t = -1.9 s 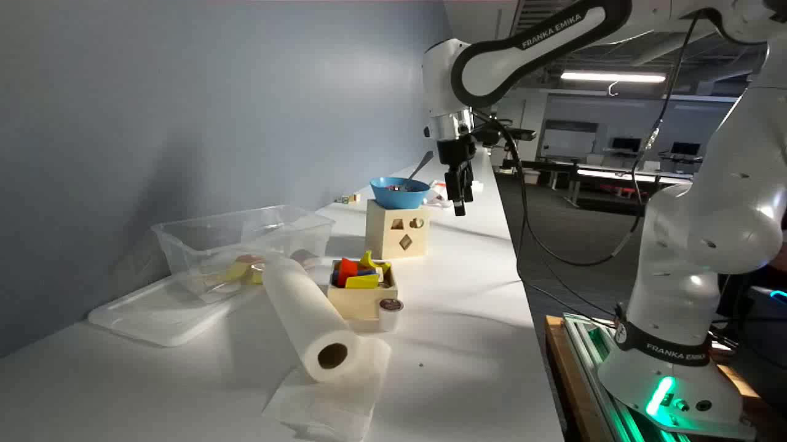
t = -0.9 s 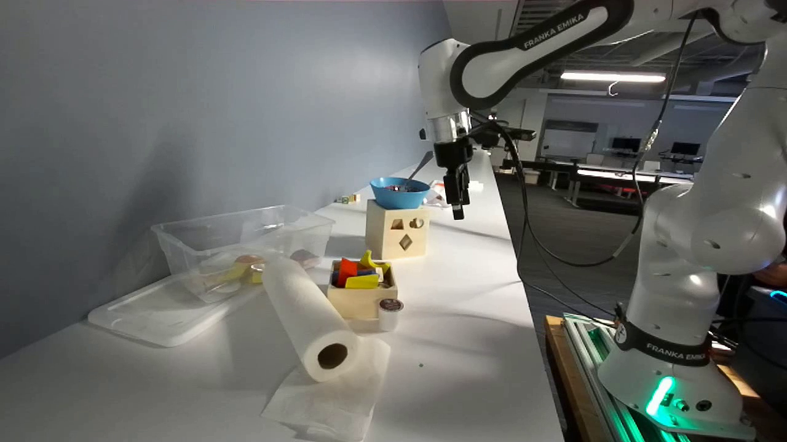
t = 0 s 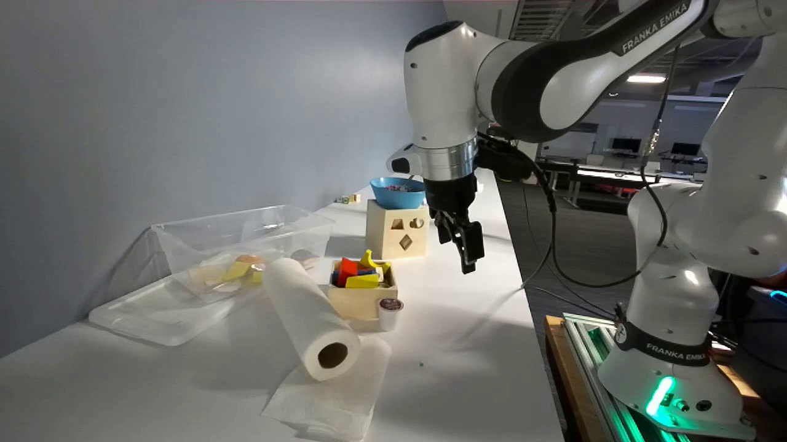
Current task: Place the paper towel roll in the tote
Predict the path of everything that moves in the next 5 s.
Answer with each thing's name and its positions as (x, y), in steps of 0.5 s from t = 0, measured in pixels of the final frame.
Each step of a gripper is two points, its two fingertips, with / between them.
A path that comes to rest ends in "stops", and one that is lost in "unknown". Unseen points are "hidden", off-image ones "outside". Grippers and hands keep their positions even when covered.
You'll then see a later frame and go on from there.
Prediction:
white paper towel roll: (306, 313) (306, 313) (306, 313) (306, 313) (306, 313) (306, 313) (306, 313) (304, 312) (296, 310) (290, 305) (283, 302)
loose paper towel sheet: (331, 389) (331, 389) (331, 389) (331, 389) (331, 389) (331, 389) (331, 389) (330, 387) (323, 382) (311, 382) (307, 380)
gripper: (444, 241)/(465, 269) (420, 247)/(445, 276) (382, 277)/(420, 310) (375, 282)/(413, 318) (354, 286)/(383, 329) (339, 302)/(368, 348) (334, 296)/(351, 349) (333, 296)/(343, 352) (319, 291)/(328, 347) (306, 291)/(317, 347) (288, 288)/(303, 344)

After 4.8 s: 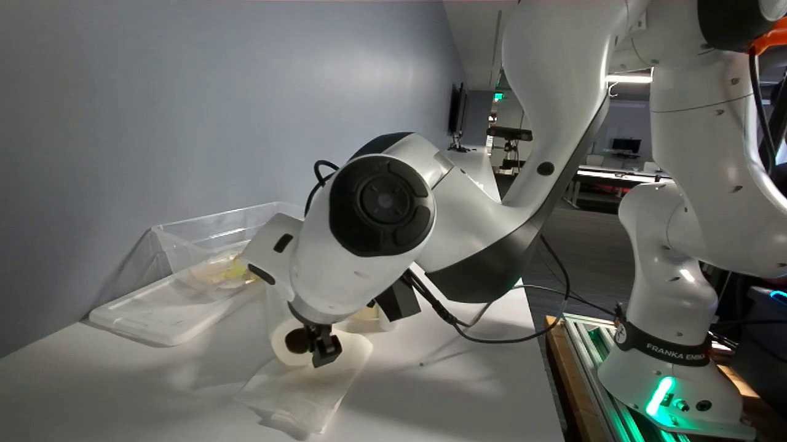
white paper towel roll: (284, 301) (281, 304) (284, 303) (298, 290) (310, 262) (324, 221) (339, 170) (327, 143) (323, 127) (307, 129) (290, 133)
gripper: (296, 287)/(309, 342) (281, 297)/(296, 353) (283, 284)/(295, 341) (309, 275)/(315, 313) (328, 257)/(330, 270) (330, 224)/(332, 234) (352, 136)/(353, 147) (335, 114)/(335, 124) (332, 100)/(331, 109) (309, 81)/(307, 89) (293, 100)/(291, 106)

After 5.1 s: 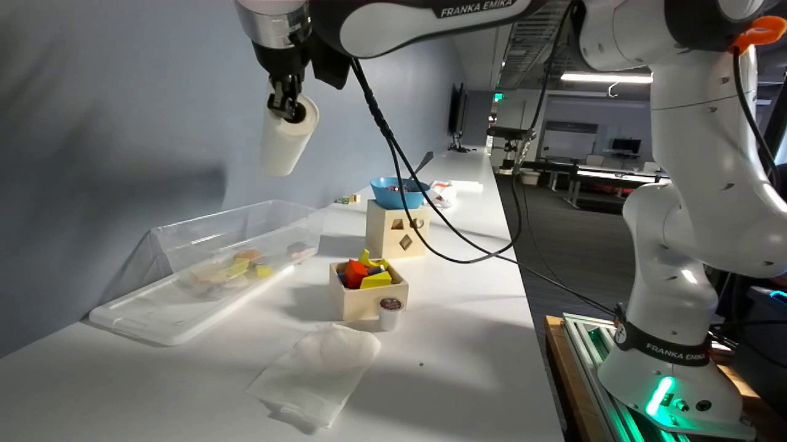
white paper towel roll: (288, 134) (282, 166) (277, 197) (261, 223) (240, 231) (240, 231) (240, 231) (240, 231) (240, 231) (240, 232) (241, 240)
gripper: (295, 103)/(293, 110) (301, 129)/(299, 135) (287, 151)/(282, 158) (311, 111)/(297, 140) (314, 97)/(310, 139) (304, 107)/(308, 145) (293, 136)/(302, 171) (289, 169)/(303, 197) (280, 178)/(296, 206) (279, 219)/(299, 239) (288, 245)/(298, 254)

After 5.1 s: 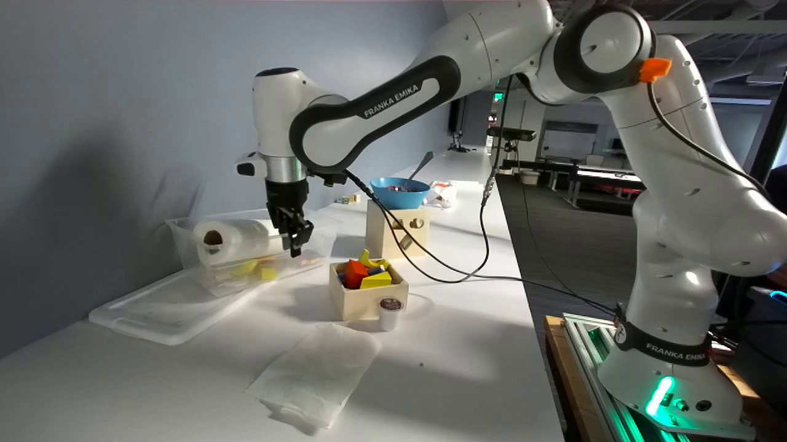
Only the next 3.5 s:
white paper towel roll: (241, 241) (225, 270) (209, 299) (213, 316) (224, 323) (238, 324) (251, 326) (259, 327)
clear plastic tote: (251, 249) (220, 272) (190, 296) (181, 316) (189, 327) (212, 329) (234, 331) (250, 333)
clear plastic lid: (193, 295) (177, 304) (163, 312) stops
gripper: (288, 246)/(297, 253) (283, 256)/(285, 257) (262, 277)/(264, 278) (273, 278)/(276, 278) (290, 298)/(293, 298) (309, 283)/(313, 283) (309, 249)/(338, 255) unknown

